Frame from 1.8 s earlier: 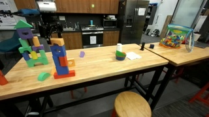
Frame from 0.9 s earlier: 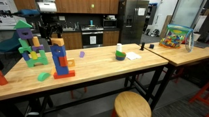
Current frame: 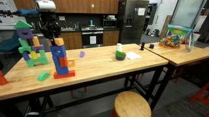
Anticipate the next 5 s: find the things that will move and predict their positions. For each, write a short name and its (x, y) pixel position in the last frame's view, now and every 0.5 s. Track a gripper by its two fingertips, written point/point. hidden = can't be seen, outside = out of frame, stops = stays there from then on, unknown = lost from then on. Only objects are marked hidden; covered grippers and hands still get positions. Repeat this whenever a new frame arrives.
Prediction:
orange arch block: (56, 42) (55, 35) (54, 27) (57, 31) (57, 34) (56, 31) (55, 31) (53, 33) (48, 36) (45, 40) (42, 44)
black robot gripper: (54, 45)/(57, 40) (54, 37)/(56, 33) (53, 29)/(55, 25) (58, 33)/(56, 28) (58, 36)/(57, 31) (58, 33)/(55, 29) (57, 33)/(54, 29) (55, 34)/(53, 31) (51, 38)/(48, 34) (48, 42)/(44, 38) (45, 46)/(41, 42)

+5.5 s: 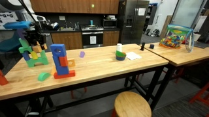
orange arch block: (40, 48) (38, 55) (40, 57) (42, 59) (43, 63) (42, 70) (40, 71) stops
black robot gripper: (43, 49)/(38, 46) (42, 57)/(36, 53) (44, 58)/(38, 55) (46, 59)/(39, 57) (46, 60)/(40, 59) (46, 60)/(40, 60) (48, 60)/(38, 60) (47, 55)/(35, 55) (44, 48)/(30, 49) (42, 46)/(27, 46) (40, 45)/(25, 47)

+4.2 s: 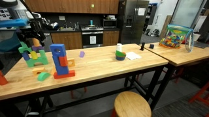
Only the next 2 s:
black robot gripper: (43, 46)/(28, 46) (41, 46)/(26, 47) (39, 45)/(24, 48) (34, 42)/(18, 46) (25, 36)/(8, 42)

